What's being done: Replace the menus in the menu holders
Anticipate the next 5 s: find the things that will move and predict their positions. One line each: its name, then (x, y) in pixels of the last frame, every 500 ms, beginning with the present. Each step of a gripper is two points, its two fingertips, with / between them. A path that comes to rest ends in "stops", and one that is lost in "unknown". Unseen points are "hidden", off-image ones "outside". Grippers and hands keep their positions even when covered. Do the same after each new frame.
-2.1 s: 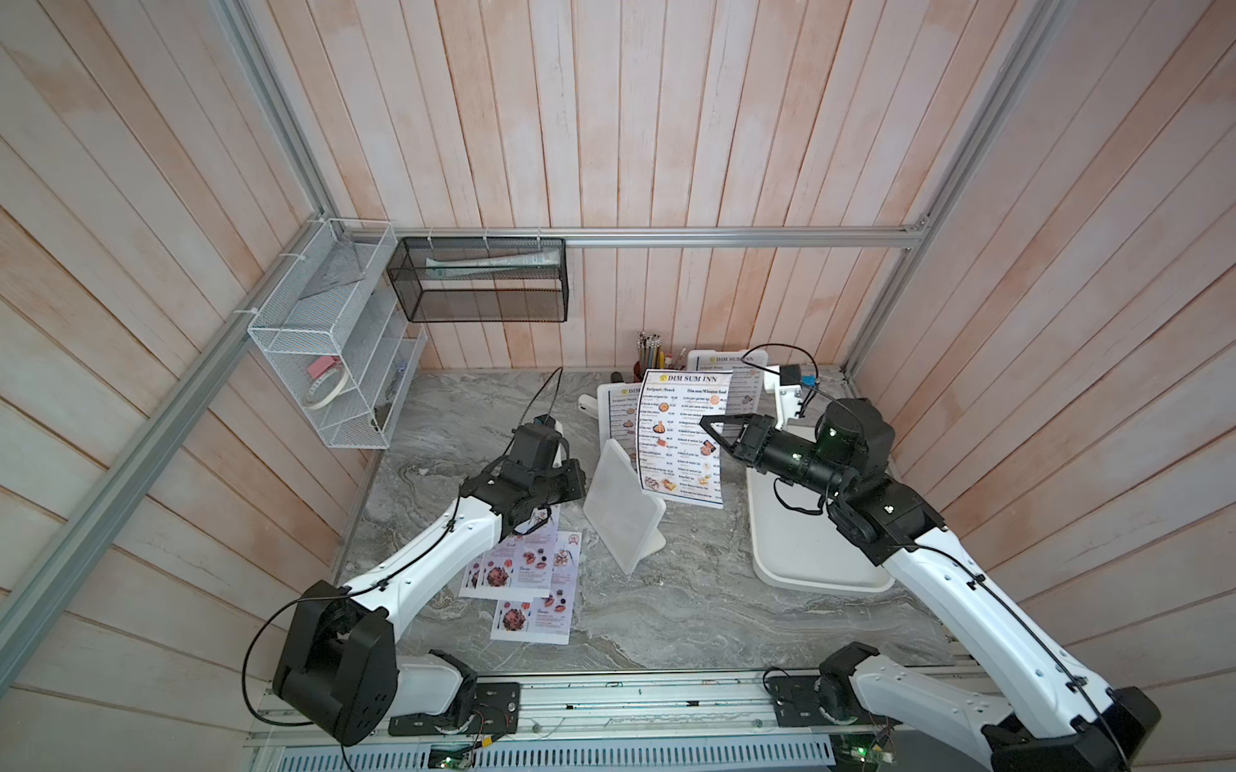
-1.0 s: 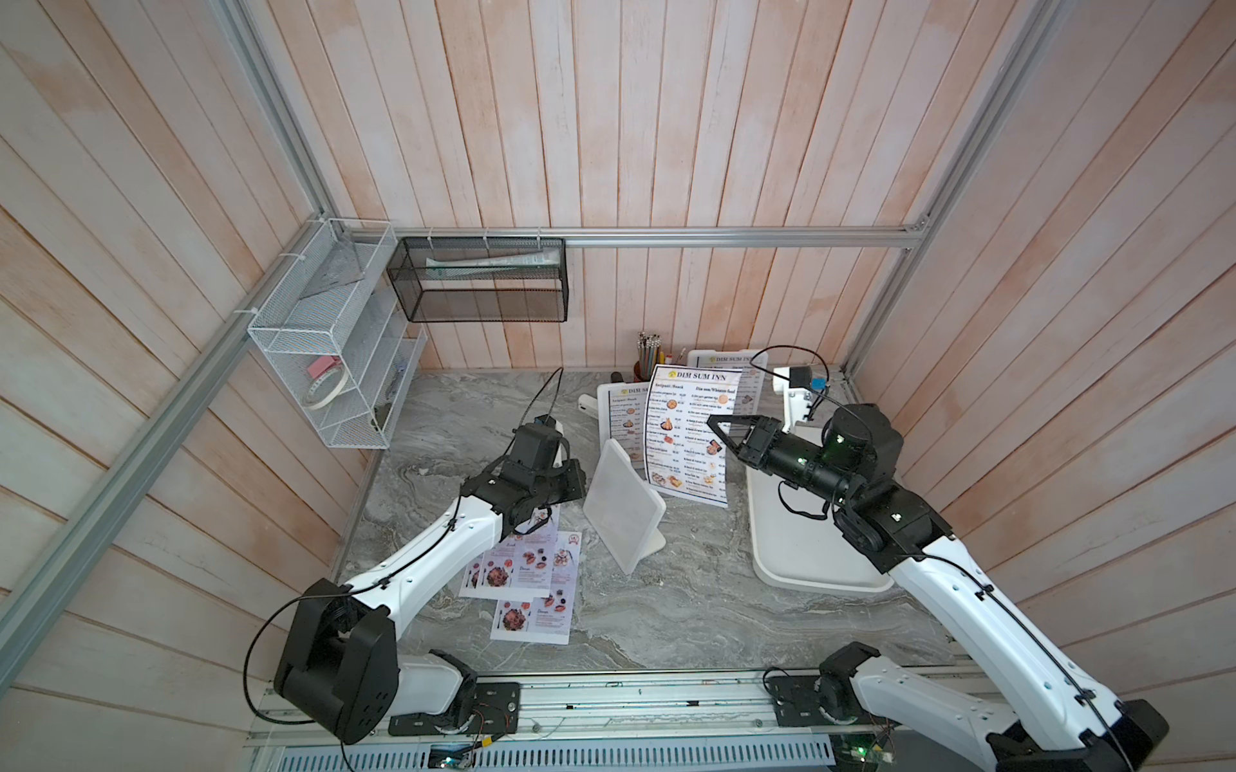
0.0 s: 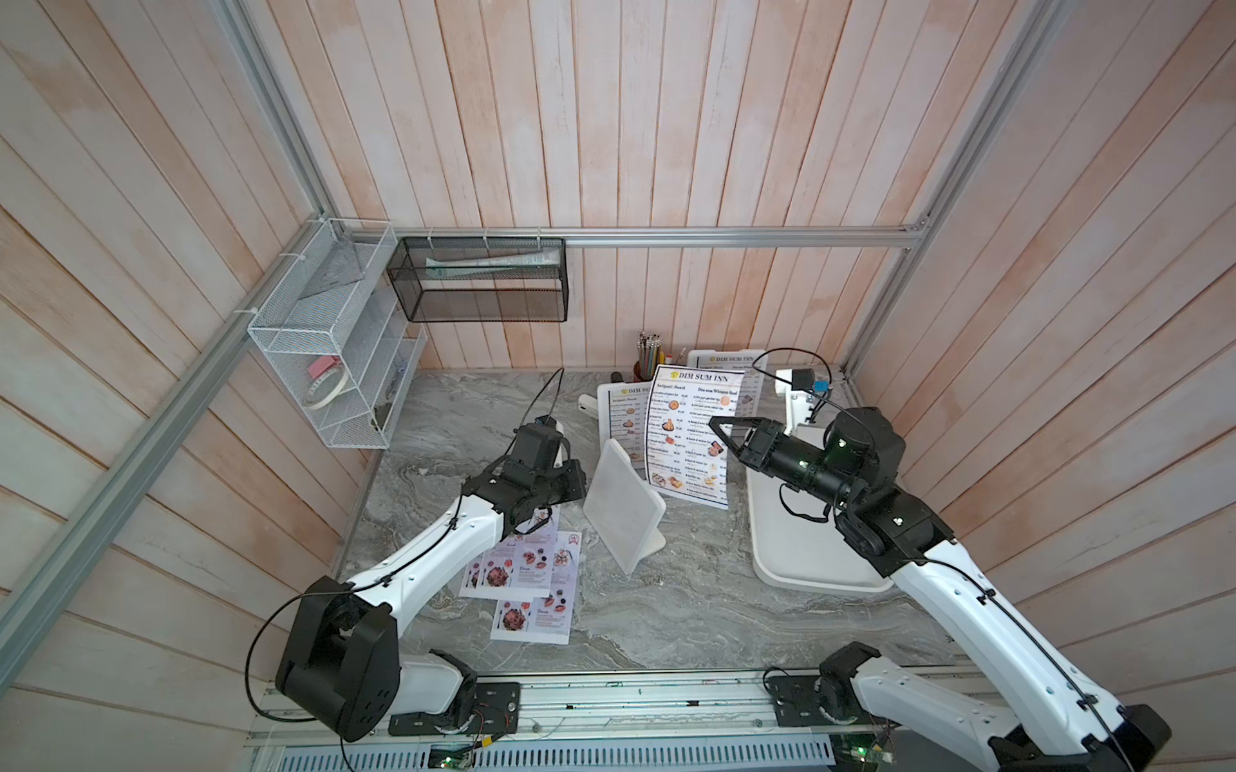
Dim Sum Inn menu sheet: (691, 436) (689, 440) (684, 444) (668, 445) (643, 442) (639, 437) (639, 434) (645, 429) stops
robot's right gripper: (712, 421)/(712, 421) (709, 423)/(709, 423) (706, 425)/(706, 425) (685, 429)/(685, 429) (650, 428)/(650, 428) (647, 429)/(648, 429) (647, 434)/(647, 434) (654, 434)/(655, 434) stops

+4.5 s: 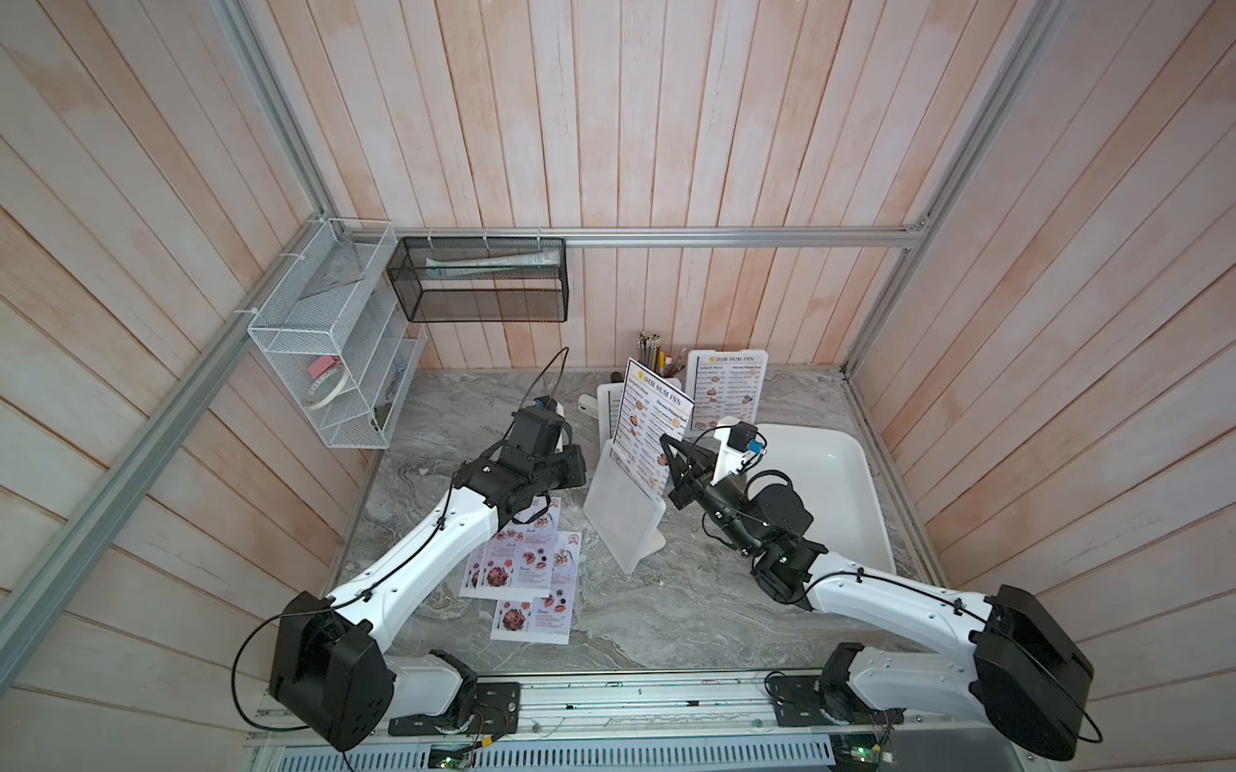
Dim Sum Inn menu sheet: (649, 427) (650, 433) (650, 439) (650, 444) (647, 446) (647, 458) (638, 473) (630, 488) (625, 501) stops
robot's right gripper: (663, 436)/(663, 436) (661, 437)/(661, 437) (659, 457)/(659, 457) (656, 453)/(658, 452) (658, 456)/(659, 455) (658, 466)/(661, 464) (651, 485)/(660, 482) (660, 466)/(668, 463) (662, 440)/(666, 439) (638, 452)/(639, 452) (631, 460)/(632, 460)

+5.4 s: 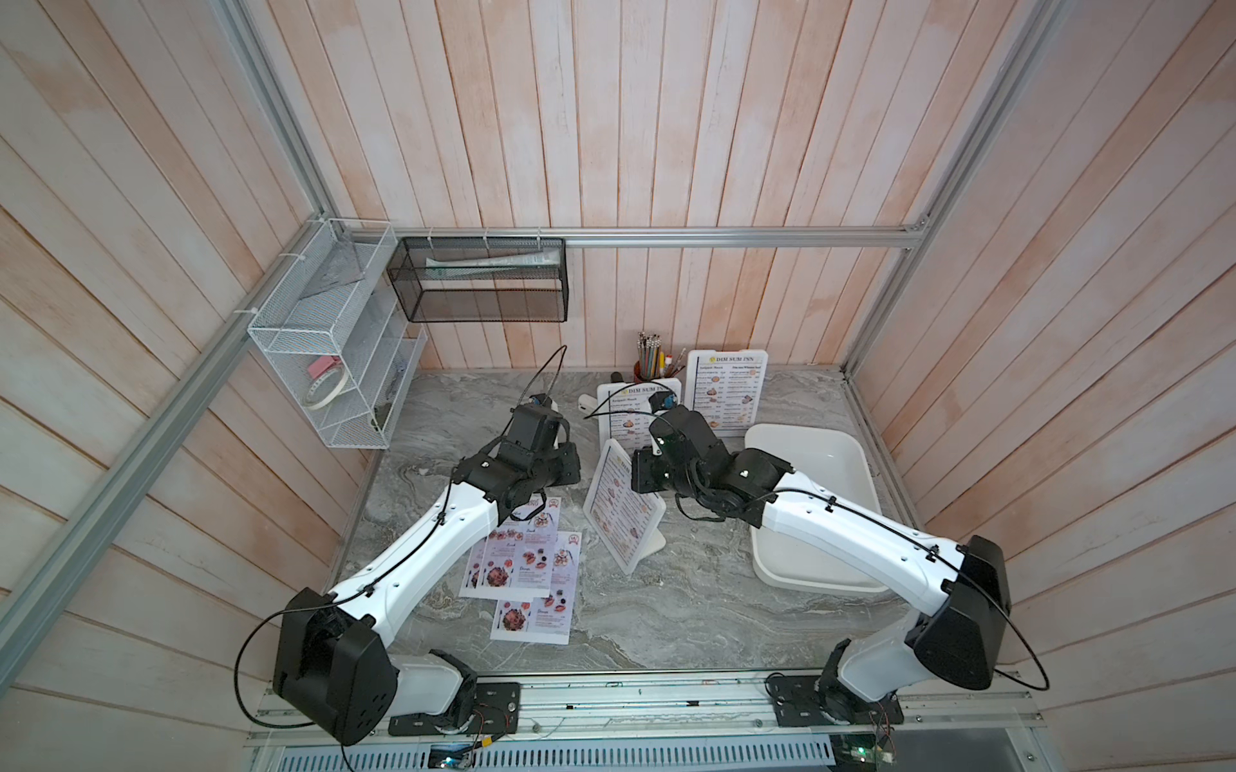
robot's left gripper: (561, 460)/(577, 458) (561, 460)/(577, 458) (559, 459)/(574, 457) (515, 465)/(535, 459) (517, 466)/(536, 460) (518, 466)/(537, 460) (520, 464)/(539, 458) (524, 457)/(543, 451) (526, 458)/(545, 452) (559, 428)/(577, 425) (584, 411)/(600, 410)
robot's right gripper: (634, 459)/(634, 459) (641, 471)/(642, 471) (637, 461)/(639, 461) (611, 518)/(614, 517) (658, 498)/(661, 498) (659, 480)/(662, 480) (713, 410)/(720, 412) (754, 402)/(759, 404) (756, 395)/(760, 397) (705, 399)/(709, 400) (705, 408)/(709, 409)

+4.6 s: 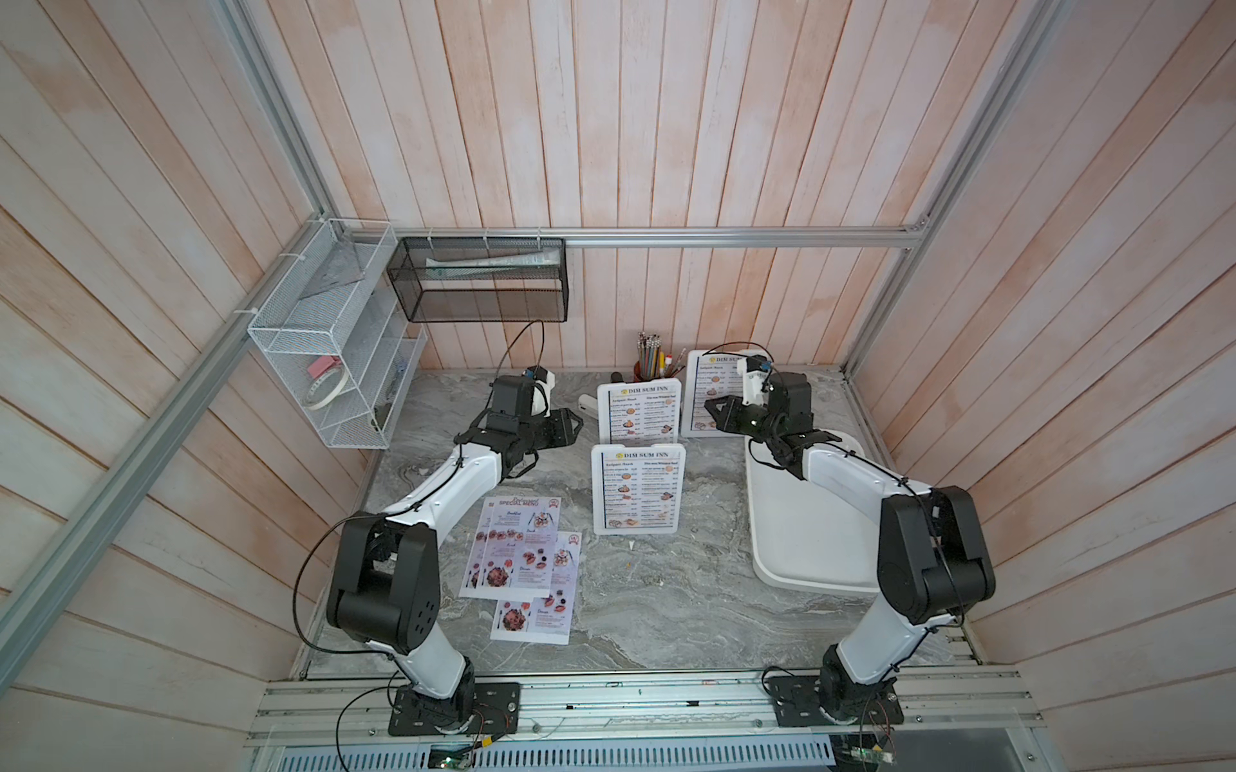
robot's left gripper: (565, 424)/(583, 422) (586, 409)/(602, 408) (590, 405)/(606, 403) (581, 403)/(597, 403) (552, 420)/(570, 417) (542, 417)/(561, 414) (530, 416)/(555, 411) (462, 445)/(509, 437) (452, 471)/(497, 466) stops
robot's right gripper: (705, 403)/(709, 404) (705, 408)/(708, 409) (705, 409)/(708, 410) (704, 409)/(707, 410) (675, 406)/(677, 406) (672, 408)/(674, 408) (674, 407)/(687, 408) (772, 432)/(814, 440) (801, 478)/(847, 489) (790, 470)/(836, 475) (787, 467)/(834, 470)

